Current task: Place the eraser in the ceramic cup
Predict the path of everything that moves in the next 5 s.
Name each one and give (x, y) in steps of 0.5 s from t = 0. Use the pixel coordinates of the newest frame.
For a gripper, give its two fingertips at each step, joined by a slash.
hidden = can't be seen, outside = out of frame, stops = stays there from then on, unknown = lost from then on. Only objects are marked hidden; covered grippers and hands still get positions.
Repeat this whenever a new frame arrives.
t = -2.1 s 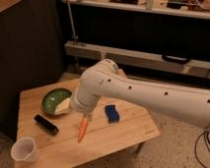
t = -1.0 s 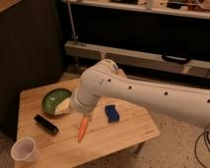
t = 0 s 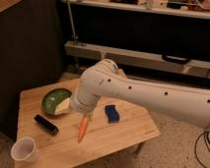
robot's right gripper: (86, 119)/(56, 114) (76, 108)/(48, 110) (64, 105)/(37, 111) (62, 105)/(35, 112) (38, 108)/(13, 126) (40, 111)/(15, 129) (38, 114)/(13, 131) (36, 119)/(19, 129) (36, 120)/(21, 129) (39, 118)/(21, 130) (42, 117)/(24, 129)

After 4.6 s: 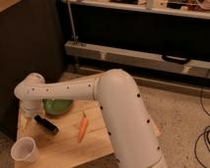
black rectangular eraser: (46, 125) (46, 125) (46, 125) (46, 125) (47, 126) (48, 127) (43, 119) (24, 113) (14, 127) (4, 141) (9, 141)
robot's right gripper: (40, 118)/(22, 129) (43, 116)/(26, 128) (45, 118)/(29, 130) (43, 120)/(28, 131) (41, 128)/(38, 131) (41, 123)/(40, 124) (34, 113)/(33, 114) (14, 108)/(13, 109) outside outside outside

